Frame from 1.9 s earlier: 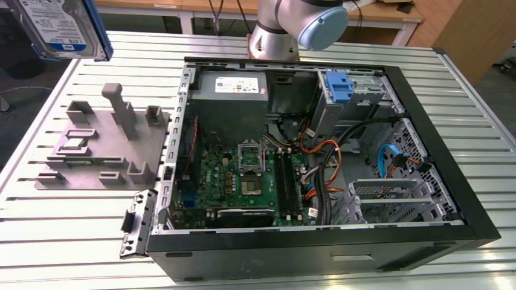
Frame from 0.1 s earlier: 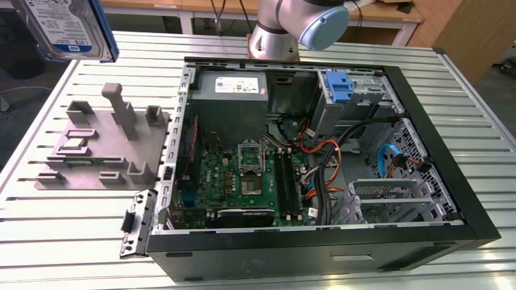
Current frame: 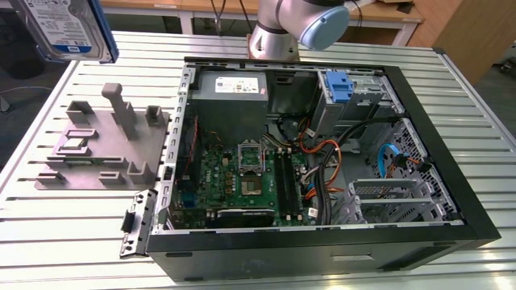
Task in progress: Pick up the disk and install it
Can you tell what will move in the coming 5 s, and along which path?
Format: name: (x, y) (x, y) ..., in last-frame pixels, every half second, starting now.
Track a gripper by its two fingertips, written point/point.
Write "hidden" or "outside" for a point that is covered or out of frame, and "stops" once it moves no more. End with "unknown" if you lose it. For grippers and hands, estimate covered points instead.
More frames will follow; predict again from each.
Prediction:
hard disk in blue caddy: (52, 3) (52, 6) (56, 8) (62, 9) (69, 10) (77, 10) (79, 10) (80, 10) (82, 10) (87, 11) (90, 11)

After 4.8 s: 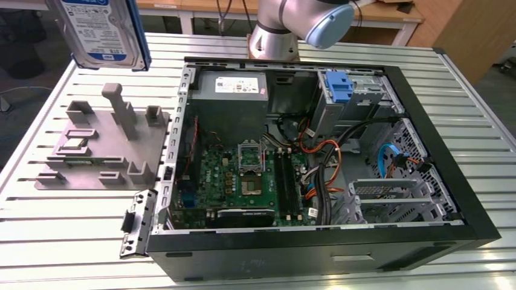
hard disk in blue caddy: (89, 11) (92, 11) (93, 11) (97, 12) (102, 12) (108, 13) (116, 13) (126, 14) (135, 14) (146, 15) (156, 15)

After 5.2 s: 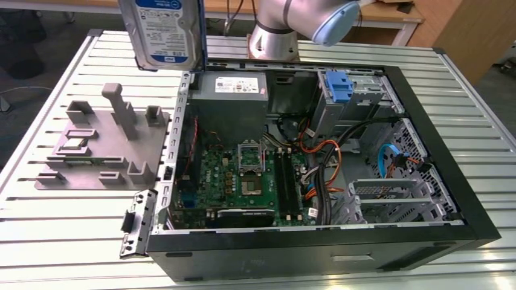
hard disk in blue caddy: (160, 15) (170, 16) (177, 16) (183, 16) (183, 16) (185, 16) (189, 16) (195, 17) (202, 18) (210, 18) (217, 19)

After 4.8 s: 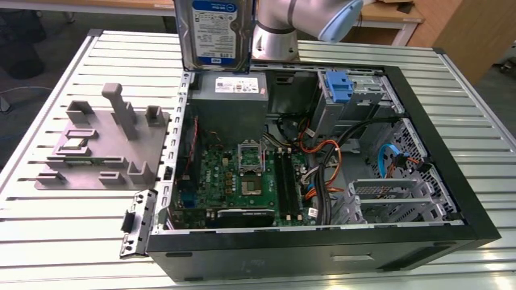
hard disk in blue caddy: (214, 19) (222, 19) (229, 19) (237, 19) (243, 20) (248, 20) (248, 22) stops

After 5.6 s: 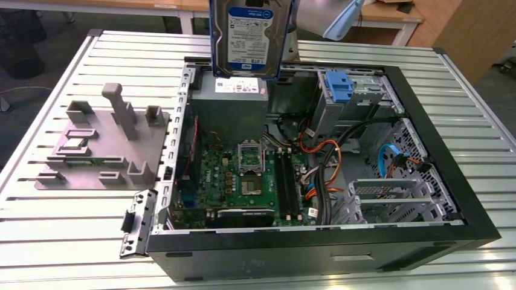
hard disk in blue caddy: (249, 25) (250, 27) (250, 29) (252, 31) (253, 32) (254, 33) (255, 34) (255, 37) (255, 39) (255, 41) (257, 44)
black robot gripper: (254, 5)/(253, 0) (254, 7)/(254, 2) (255, 9)/(255, 3) (257, 10)/(256, 4) (258, 12)/(257, 5) (259, 13)/(259, 6) (260, 14)/(260, 7) (261, 16)/(260, 9) (261, 19)/(260, 11) (261, 21)/(260, 13) (263, 24)/(262, 16)

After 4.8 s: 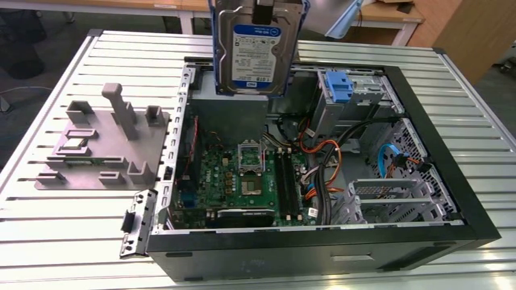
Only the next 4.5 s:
hard disk in blue caddy: (256, 43) (260, 45) (264, 48) (269, 50) (273, 53) (274, 54) (276, 56) (277, 57) (279, 60) (280, 65)
black robot gripper: (261, 23)/(260, 14) (266, 25)/(265, 17) (271, 28)/(270, 20) (276, 31)/(274, 22) (280, 33)/(278, 24) (282, 35)/(280, 26) (283, 37)/(281, 28) (285, 38)/(283, 30) (286, 42)/(285, 33) (288, 47)/(287, 38)

